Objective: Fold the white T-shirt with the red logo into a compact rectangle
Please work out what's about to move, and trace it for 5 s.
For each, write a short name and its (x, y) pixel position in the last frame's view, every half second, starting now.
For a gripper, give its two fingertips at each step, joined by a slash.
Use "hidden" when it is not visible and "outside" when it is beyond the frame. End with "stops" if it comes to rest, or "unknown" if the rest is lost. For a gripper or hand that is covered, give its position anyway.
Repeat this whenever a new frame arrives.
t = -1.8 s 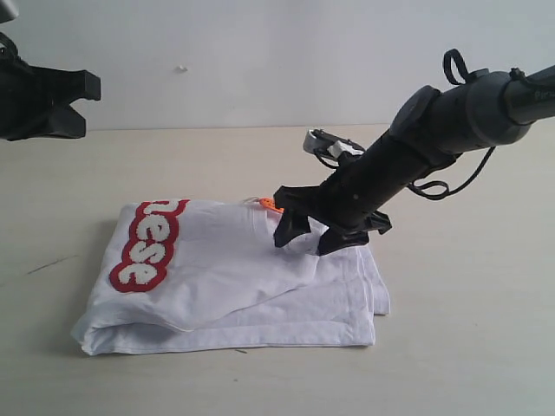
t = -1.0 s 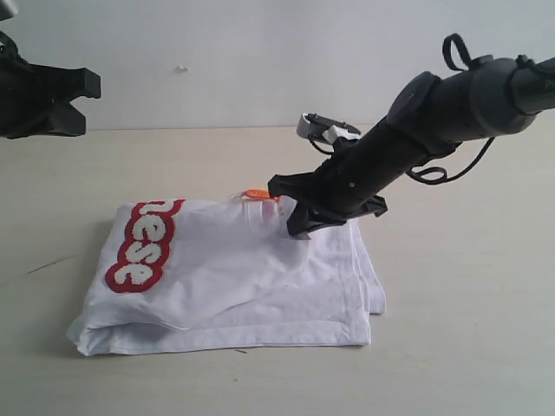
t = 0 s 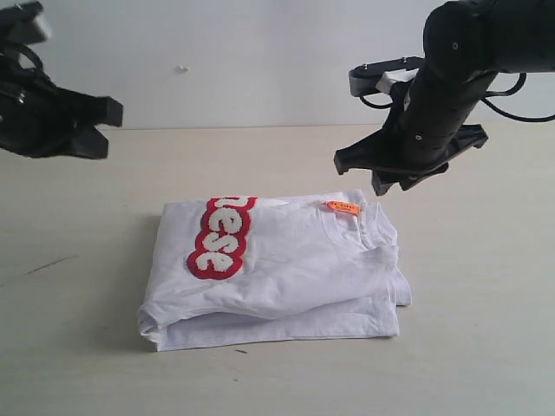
white T-shirt with red logo: (272, 271) (271, 273) (270, 274) (262, 274) (230, 267) stops
robot's left gripper: (104, 149)/(105, 149) (183, 273)/(183, 274) (179, 324)/(179, 324) (199, 255)/(200, 255) (158, 251)/(159, 251) (135, 147)/(135, 147) (41, 45)/(42, 45) outside outside outside outside
robot's right gripper: (370, 190)/(398, 185) (372, 218)/(373, 218) (368, 218)/(369, 218) (366, 214)/(366, 214) (363, 210)/(364, 210) (369, 152)/(369, 152) (409, 81)/(410, 81) outside outside outside outside

